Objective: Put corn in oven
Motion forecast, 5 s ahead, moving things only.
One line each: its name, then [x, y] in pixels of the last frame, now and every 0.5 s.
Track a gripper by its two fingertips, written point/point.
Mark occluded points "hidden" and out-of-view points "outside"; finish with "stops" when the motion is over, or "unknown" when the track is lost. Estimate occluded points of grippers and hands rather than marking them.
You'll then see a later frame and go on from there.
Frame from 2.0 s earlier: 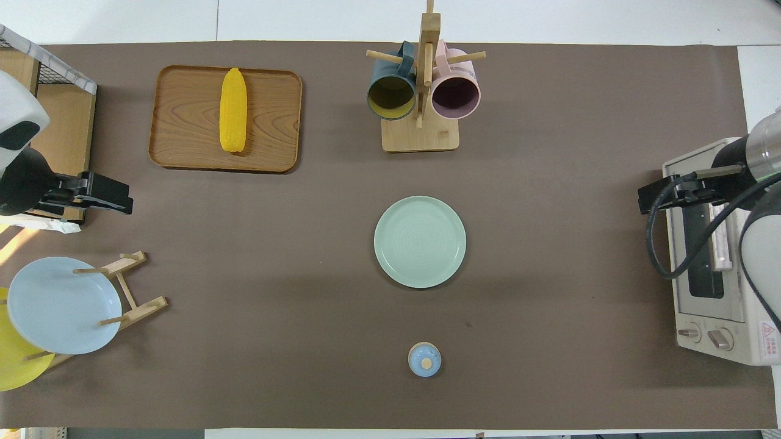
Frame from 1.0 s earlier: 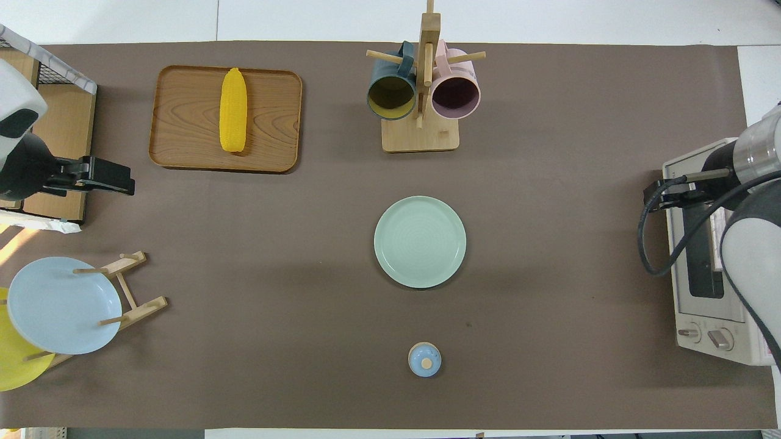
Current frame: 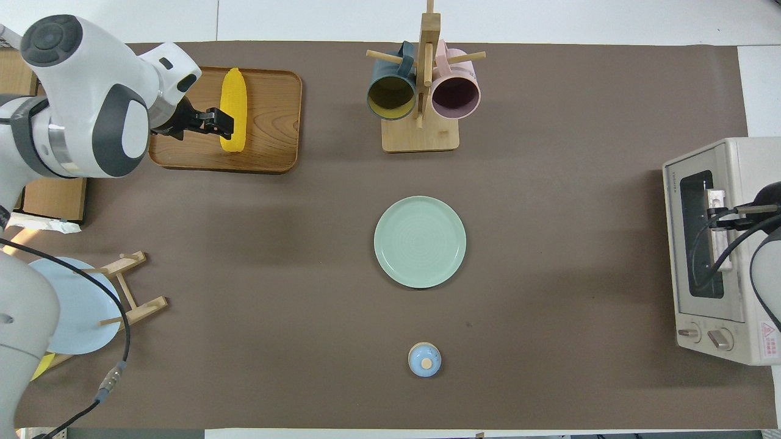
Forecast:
yellow corn cob: [233, 110] [233, 110] [233, 110] [233, 110] [235, 110] [237, 111] [238, 107] [286, 153] [377, 212] [409, 229] [416, 235]
toaster oven door with glass window: [703, 233] [703, 233] [702, 233] [698, 233] [700, 233] [703, 233] [703, 233] [703, 233] [699, 233] [684, 233] [657, 235]
robot's left gripper: [227, 132]/[183, 133] [240, 118]/[198, 119] [248, 114]/[207, 113] [254, 112]/[214, 109] [251, 116]/[219, 114] [248, 116]/[225, 115] [246, 105]/[219, 108] [323, 172]/[294, 176] [396, 219]/[368, 221] [427, 235]/[402, 237] [431, 238]/[405, 239]
robot's right gripper: [717, 223]/[716, 223] [727, 226]/[726, 226] [726, 222]/[725, 222] [704, 220]/[703, 220] [654, 220]/[653, 220] [675, 213]/[675, 213] [713, 217]/[712, 217] [714, 218]/[713, 218] [709, 218]/[708, 218] [664, 220]/[664, 220] [620, 223]/[619, 223]

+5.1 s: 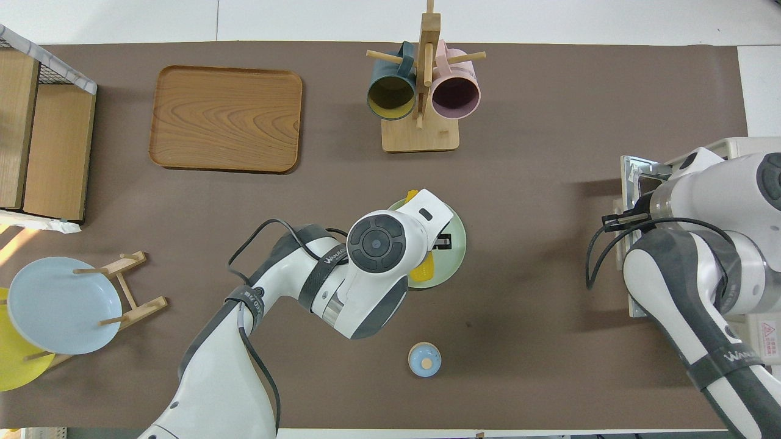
yellow corn cob: [417, 237] [420, 243] [420, 243] [420, 243] [420, 243] [420, 243] [420, 243] [420, 243] [420, 243] [427, 245] [473, 231]
light green plate: [420, 241] [420, 241] [420, 241] [420, 241] [420, 241] [420, 241] [420, 241] [420, 241] [420, 241] [428, 245] [468, 232]
toaster oven door with glass window: [652, 235] [639, 238] stops
robot's left gripper: [431, 238]/[405, 239] [431, 234]/[388, 236] [335, 177]/[289, 183] [237, 150]/[187, 155] [159, 167]/[99, 170] [153, 195]/[91, 197] [148, 199]/[84, 199] stops
robot's right gripper: [611, 224]/[610, 224] [596, 226]/[596, 226] [585, 228]/[585, 228] [576, 227]/[574, 227] [553, 216]/[521, 216] [464, 227]/[430, 225] [390, 252]/[360, 250] [389, 251]/[365, 250] [388, 254]/[370, 254] [390, 249]/[388, 249] [447, 222]/[445, 222]

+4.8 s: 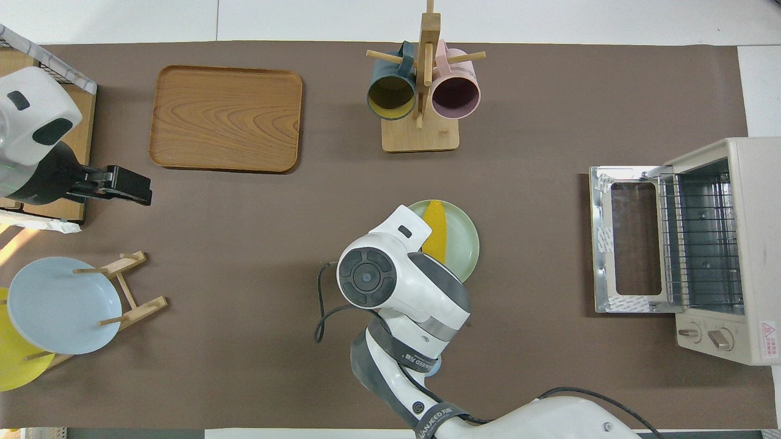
yellow corn cob: [433, 245] [511, 217] hidden hidden hidden [700, 235] [699, 238] [695, 242] [692, 246] stops
light green plate: [433, 246] [502, 218] hidden [713, 224] [710, 230] [706, 237] [702, 241] [699, 244] stops
robot's right gripper: [406, 238]/[404, 238] [496, 219]/[495, 219] [619, 216]/[617, 216] [661, 219]/[660, 219] [663, 234]/[661, 234] [667, 239]/[664, 239] [675, 240]/[655, 241] [682, 226]/[661, 226] [707, 217]/[666, 218] [749, 219]/[680, 221] [753, 204]/[683, 206]

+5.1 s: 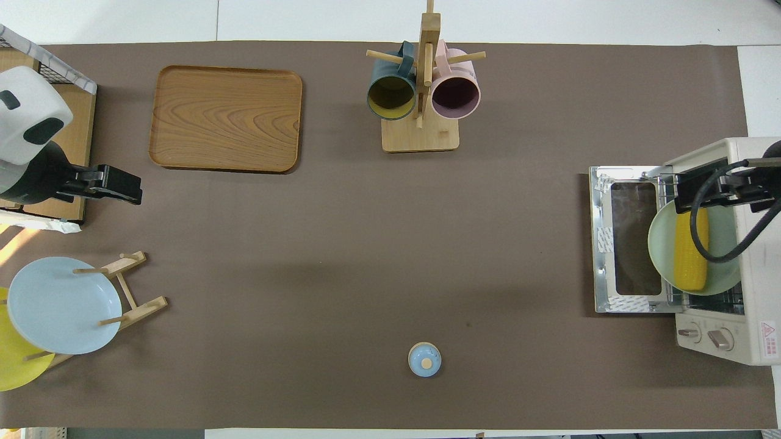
toaster oven door with glass window: [633, 239] [633, 239] [633, 239] [633, 239] [633, 239] [633, 239] [633, 239] [633, 239] [640, 238] [667, 234] [695, 233]
robot's right gripper: [752, 204]/[682, 205] [753, 200]/[683, 201] [753, 199]/[683, 201] [753, 199]/[683, 201] [681, 185]/[623, 188] [609, 214]/[564, 217] [574, 237]/[565, 237] [572, 245]/[572, 245] [588, 243]/[588, 243] [635, 232]/[635, 233] [713, 230]/[712, 230]

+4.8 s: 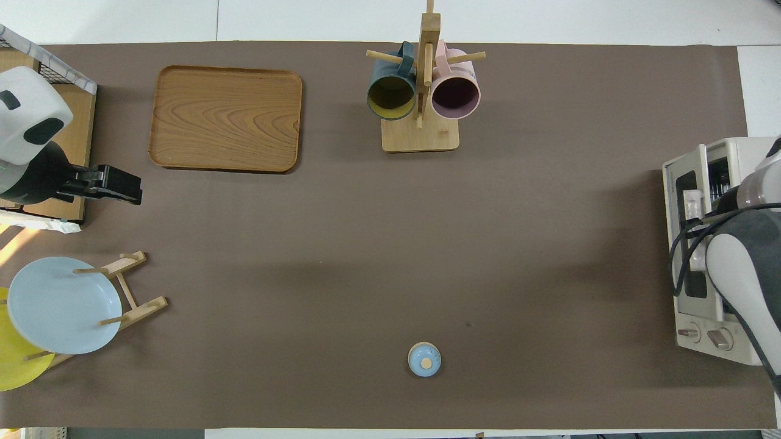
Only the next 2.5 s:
robot's right gripper: [694, 230]/[694, 230] [727, 237]/[727, 237] [746, 225]/[734, 228] [764, 216]/[699, 224] [760, 210]/[690, 216] [768, 209]/[698, 214]

